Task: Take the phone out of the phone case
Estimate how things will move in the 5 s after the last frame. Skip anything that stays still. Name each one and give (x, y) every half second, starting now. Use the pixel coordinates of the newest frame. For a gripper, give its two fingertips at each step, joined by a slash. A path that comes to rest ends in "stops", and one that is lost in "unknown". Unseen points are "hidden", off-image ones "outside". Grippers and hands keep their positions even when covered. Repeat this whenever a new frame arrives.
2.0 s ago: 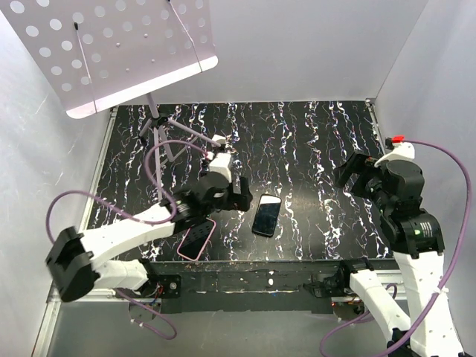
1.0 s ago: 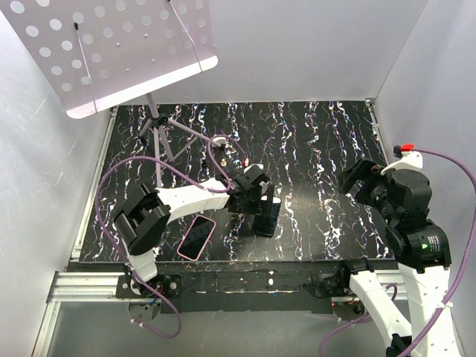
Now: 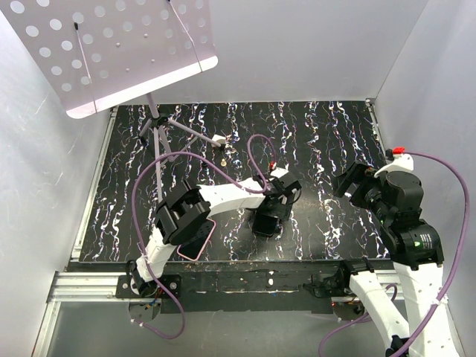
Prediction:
black smartphone: (267, 215) (265, 215) (260, 213) (258, 202) (250, 210) (250, 212) (259, 207) (268, 201) (279, 189) (277, 178) (275, 181)
black phone case: (267, 215) (265, 215) (260, 213) (258, 202) (250, 210) (250, 212) (259, 207) (268, 201) (279, 189) (277, 178) (275, 181)
robot's left gripper: (254, 210)/(279, 216) (258, 210)/(277, 216) (244, 211)/(264, 217) (247, 194)/(264, 198) (250, 196)/(259, 216) (253, 201)/(256, 226) (251, 195)/(256, 219) (246, 195)/(255, 219) (231, 165)/(253, 164) (255, 181)/(260, 171) (273, 169)/(272, 168)
robot's right gripper: (333, 178)/(359, 186) (333, 178)/(359, 186) (319, 187)/(343, 193) (290, 203)/(307, 209) (285, 187)/(297, 195) (275, 190)/(287, 195) (259, 206)/(271, 208) (259, 206)/(260, 206) (294, 187)/(295, 188) (290, 180)/(290, 181) (285, 182)/(285, 183)

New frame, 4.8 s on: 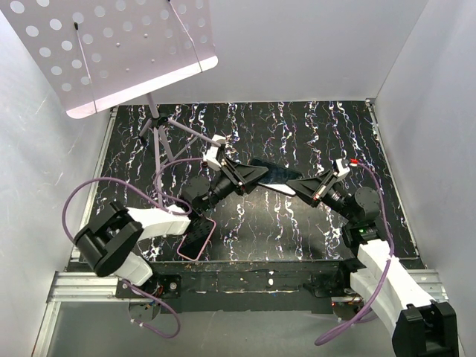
black smartphone: (275, 178) (274, 185) (274, 192) (273, 185) (265, 182) (260, 183) (258, 184) (258, 182) (257, 180) (257, 178) (260, 169)
black phone case: (275, 178) (274, 185) (274, 192) (273, 185) (265, 182) (260, 183) (258, 184) (258, 182) (257, 180) (257, 178) (260, 169)
robot's left gripper: (267, 173)/(267, 168) (274, 178)/(274, 177) (277, 186)/(278, 186) (274, 172)/(274, 171) (271, 167)/(271, 167) (264, 170)/(265, 170) (265, 171)/(265, 170) (264, 174)/(263, 174) (262, 176)/(261, 175) (267, 163)/(266, 161) (267, 158)/(267, 157)
robot's right gripper: (287, 182)/(287, 182) (280, 185)/(284, 189) (278, 204)/(278, 204) (275, 195)/(275, 195) (273, 191)/(277, 191) (272, 208)/(273, 206) (262, 214)/(262, 213) (261, 217)/(261, 215) (254, 221)/(254, 219) (261, 203)/(262, 201) (261, 202)/(271, 197)

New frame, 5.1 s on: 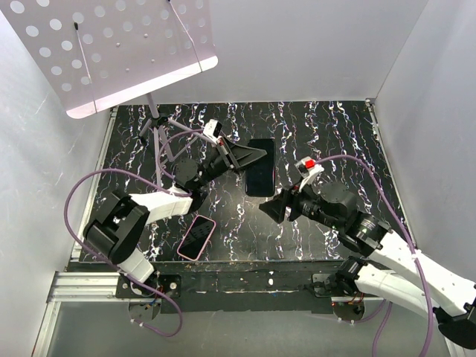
black smartphone: (260, 167) (278, 165) (276, 160) (274, 156) (261, 156) (254, 152) (256, 159) (255, 161) (255, 165) (254, 168) (250, 166)
black phone case: (260, 167) (278, 165) (276, 160) (274, 156) (261, 156) (254, 152) (256, 159) (255, 161) (255, 165) (254, 168) (250, 166)
robot's left gripper: (267, 152)/(266, 151) (281, 149)/(280, 148) (277, 143)/(277, 142) (275, 140)/(274, 139) (263, 142)/(261, 140) (256, 139)/(255, 136) (260, 145)/(259, 144) (257, 149)/(258, 148) (261, 152)/(261, 151) stops
robot's right gripper: (260, 205)/(272, 198) (263, 193)/(274, 189) (262, 188)/(267, 186) (262, 182)/(263, 182) (251, 184)/(253, 182) (251, 177)/(253, 174) (267, 207)/(282, 197) (276, 192)/(282, 189) (266, 202)/(268, 197) (261, 199)/(261, 199) (250, 196)/(250, 196)

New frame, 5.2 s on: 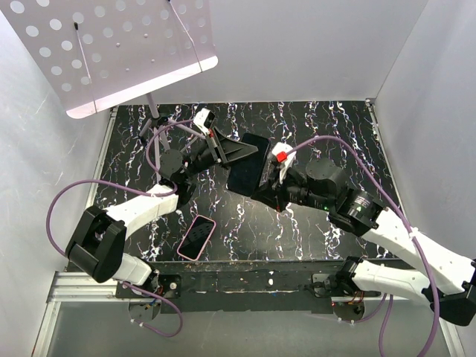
black smartphone: (248, 165) (246, 162) (244, 161) (244, 162) (243, 163) (244, 162) (251, 160) (264, 161) (268, 158) (268, 158) (269, 163)
black phone case: (248, 165) (246, 162) (244, 161) (244, 162) (243, 163) (244, 162) (251, 160) (264, 161) (268, 158) stops
robot's left gripper: (259, 149)/(258, 148) (251, 143)/(251, 143) (251, 143)/(251, 143) (251, 144)/(251, 143) (251, 145)/(251, 144) (251, 144)/(251, 143) (255, 144)/(255, 143) (245, 162)/(247, 162) (250, 178)/(251, 179) (255, 179)/(255, 180) (259, 170)/(260, 170)
robot's right gripper: (253, 192)/(253, 192) (262, 206)/(270, 201) (254, 190)/(257, 189) (250, 188)/(252, 188) (252, 191)/(254, 190) (249, 189)/(252, 189) (250, 180)/(250, 180) (267, 179)/(267, 179) stops

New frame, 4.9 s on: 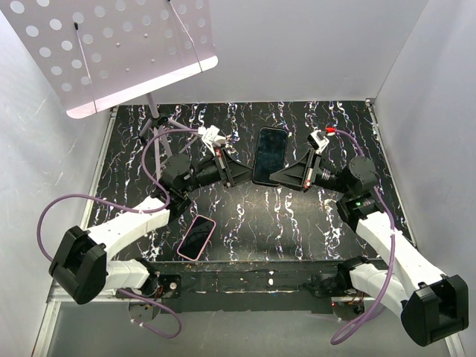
black smartphone: (270, 157) (264, 194) (312, 161) (327, 135) (328, 123) stops
black phone case: (270, 157) (242, 151) (251, 186) (251, 194) stops
robot's left gripper: (260, 171)/(260, 171) (236, 163)/(238, 163) (244, 194)/(245, 193) (241, 203)/(250, 197) (236, 194)/(251, 190) (235, 192)/(251, 191) (235, 191)/(251, 190) (211, 194)/(234, 194) (192, 216)/(217, 219) (189, 227)/(214, 230) (193, 228)/(212, 233)
robot's right gripper: (269, 177)/(269, 177) (267, 214)/(267, 214) (303, 171)/(303, 171) (318, 135)/(318, 135) (324, 119)/(324, 119) (319, 119)/(319, 119) (318, 111)/(319, 127) (312, 138)/(324, 155) (272, 181)/(288, 186) stops

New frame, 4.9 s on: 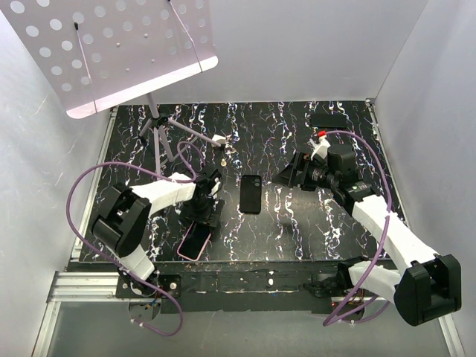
phone in pink case: (196, 238) (212, 224) (229, 203) (232, 200) (233, 199) (233, 199) (233, 199) (232, 199) (229, 196) (228, 189) (230, 187)
robot's left gripper: (192, 228)/(212, 233) (201, 223)/(220, 227) (220, 201)/(237, 199) (219, 199)/(240, 196) (220, 200)/(244, 198) (223, 201)/(245, 200) (222, 197)/(243, 197) (224, 197)/(243, 196) (220, 193)/(239, 192) (219, 186)/(237, 182) (222, 186)/(238, 178)
robot's right gripper: (273, 179)/(288, 181) (268, 191)/(283, 194) (242, 210)/(254, 209) (253, 210)/(269, 208) (264, 205)/(280, 204) (265, 204)/(282, 203) (265, 206)/(282, 206) (265, 206)/(282, 206) (265, 207)/(282, 207) (249, 213)/(263, 207) (231, 193)/(238, 192)

